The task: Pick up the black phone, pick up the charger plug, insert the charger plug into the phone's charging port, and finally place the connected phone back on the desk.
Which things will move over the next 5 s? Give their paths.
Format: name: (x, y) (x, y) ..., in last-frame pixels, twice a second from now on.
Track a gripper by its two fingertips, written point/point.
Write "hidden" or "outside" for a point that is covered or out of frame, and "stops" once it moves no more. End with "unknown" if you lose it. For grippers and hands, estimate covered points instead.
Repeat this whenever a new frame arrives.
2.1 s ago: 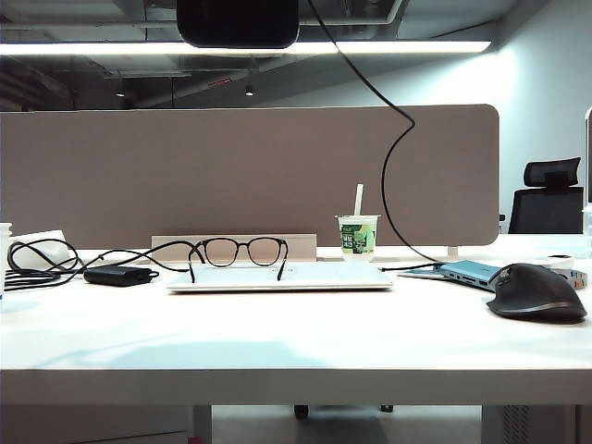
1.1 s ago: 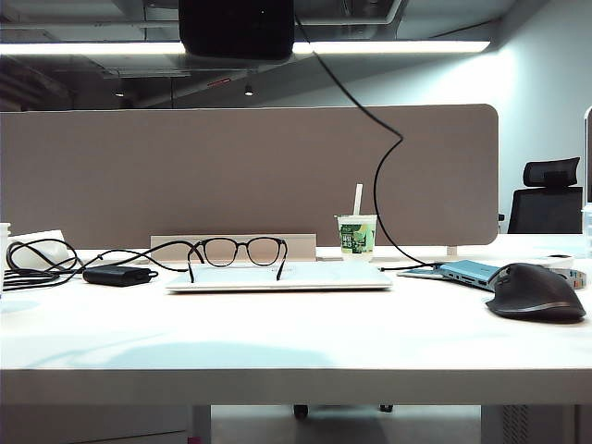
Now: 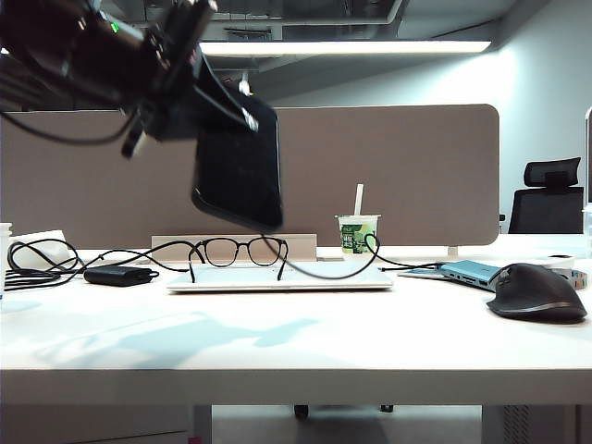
black phone: (238, 157) (287, 219) (305, 278) (303, 291) (294, 299) (294, 302) (297, 318) stops
black charger cable with plug: (339, 259) (362, 268) (386, 262) (392, 263) (393, 256) (393, 256) (397, 254) stops
robot's left gripper: (253, 133)/(256, 128) (287, 197)/(290, 192) (301, 255)/(305, 249) (295, 271)/(302, 263) (276, 294)/(304, 264) (257, 293)/(291, 268) (213, 273)/(249, 261) (206, 191)/(209, 190) (128, 103)/(131, 102) (10, 99)/(14, 98) outside
robot's right gripper: outside outside outside outside outside (371, 6)/(373, 8) (366, 34)/(368, 36) (327, 130)/(329, 131) (359, 125)/(362, 126) (420, 60)/(422, 60) (505, 96)/(508, 96)

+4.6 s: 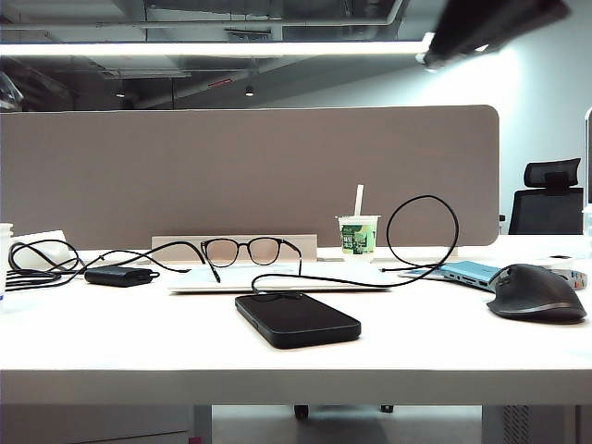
robot's left gripper: (5, 95)/(9, 94) outside outside outside outside outside outside outside outside stops
robot's right gripper: (430, 61)/(433, 61) (505, 96)/(507, 96) stops

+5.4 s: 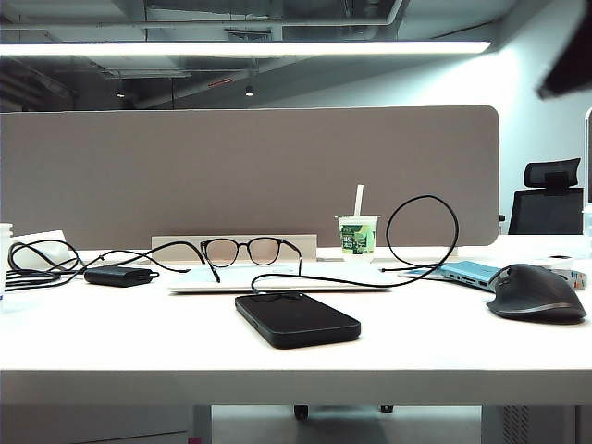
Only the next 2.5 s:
robot's right gripper: (549, 91)/(551, 91) outside outside stops

